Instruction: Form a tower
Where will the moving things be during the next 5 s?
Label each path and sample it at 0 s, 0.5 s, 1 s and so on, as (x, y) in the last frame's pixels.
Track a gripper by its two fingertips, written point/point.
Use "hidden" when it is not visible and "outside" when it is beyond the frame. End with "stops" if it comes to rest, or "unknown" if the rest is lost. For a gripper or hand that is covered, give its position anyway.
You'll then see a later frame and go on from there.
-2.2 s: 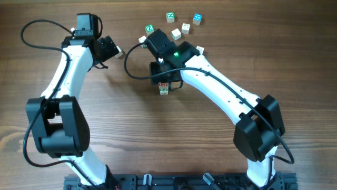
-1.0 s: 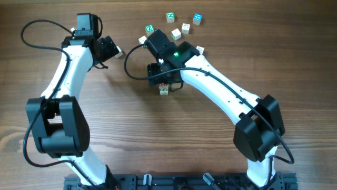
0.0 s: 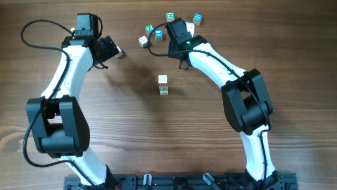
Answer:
white letter block with red side: hidden hidden hidden hidden hidden (183, 80) (192, 76) (196, 74) stops
robot's right gripper: (174, 49)/(187, 50) (174, 51)/(189, 53) (174, 51)/(186, 53) (176, 52)/(184, 54) (178, 54)/(183, 55) (179, 82)/(191, 81) (191, 75)/(202, 75) (192, 71)/(202, 71) (191, 71)/(204, 71) (195, 73)/(202, 73) (195, 73)/(203, 72)

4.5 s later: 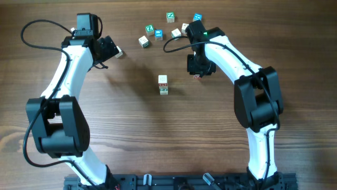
robot's right gripper: (195, 73)/(202, 73) (195, 73)/(203, 72) (195, 74)/(205, 74) (195, 73)/(205, 73) (198, 67)/(204, 67) (168, 69)/(176, 69) (159, 75)/(166, 75) (158, 77)/(166, 77) (160, 78)/(167, 77) (159, 77)/(166, 76) (160, 77)/(169, 76)

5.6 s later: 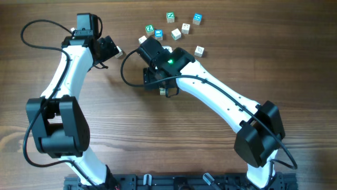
robot's right gripper: (150, 82)/(172, 79) (148, 80)/(169, 79) (152, 81)/(172, 81) (158, 79)/(172, 78) (160, 77)/(169, 77) (160, 77)/(168, 76) (158, 77)/(167, 77) (158, 78)/(167, 77) (160, 77)/(167, 77) (154, 77)/(173, 77) (197, 45)/(222, 49)

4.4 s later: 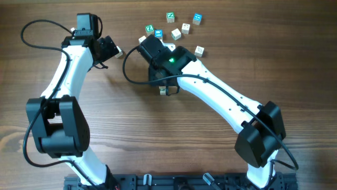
robot's right gripper: (155, 77)/(171, 77) (184, 48)/(210, 52) (202, 39)/(227, 44) (202, 39)/(227, 44) (202, 39)/(227, 44) (215, 23)/(246, 27) (217, 51)/(245, 53) (219, 80)/(243, 80) (222, 99)/(246, 97) (232, 100)/(258, 96) (234, 100)/(263, 94)

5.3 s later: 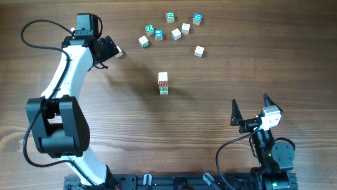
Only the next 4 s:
robot's left gripper: (90, 64)/(111, 51) (84, 56)/(107, 42) (80, 48)/(102, 34) (97, 61)/(123, 64) (102, 100)/(127, 101) (87, 102)/(114, 100) stops

